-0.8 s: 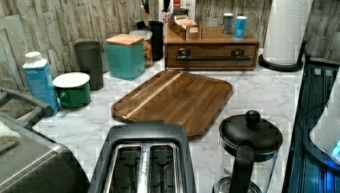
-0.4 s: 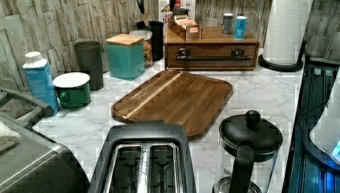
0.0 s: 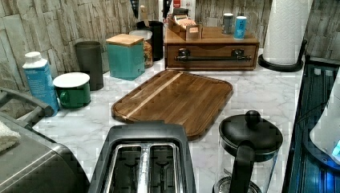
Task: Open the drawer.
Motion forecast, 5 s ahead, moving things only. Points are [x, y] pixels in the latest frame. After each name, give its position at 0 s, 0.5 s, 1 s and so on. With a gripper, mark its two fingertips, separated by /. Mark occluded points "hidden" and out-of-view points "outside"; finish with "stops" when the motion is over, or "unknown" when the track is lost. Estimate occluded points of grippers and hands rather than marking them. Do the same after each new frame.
black robot gripper: [137, 18]/[165, 15] [162, 34]/[170, 24] [180, 45]/[179, 30] [190, 42]/[192, 29] [205, 44]/[204, 33] [209, 49]/[208, 38] [209, 57]/[209, 46] [211, 68]/[211, 55] [214, 74]/[213, 59] [215, 79]/[214, 63] [213, 85]/[214, 68]

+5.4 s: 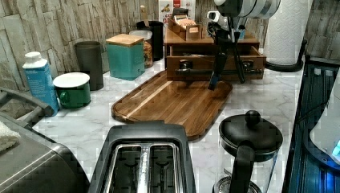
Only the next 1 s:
black robot gripper: [211, 90]/[214, 72] [212, 98]/[211, 81] [214, 99]/[211, 83]

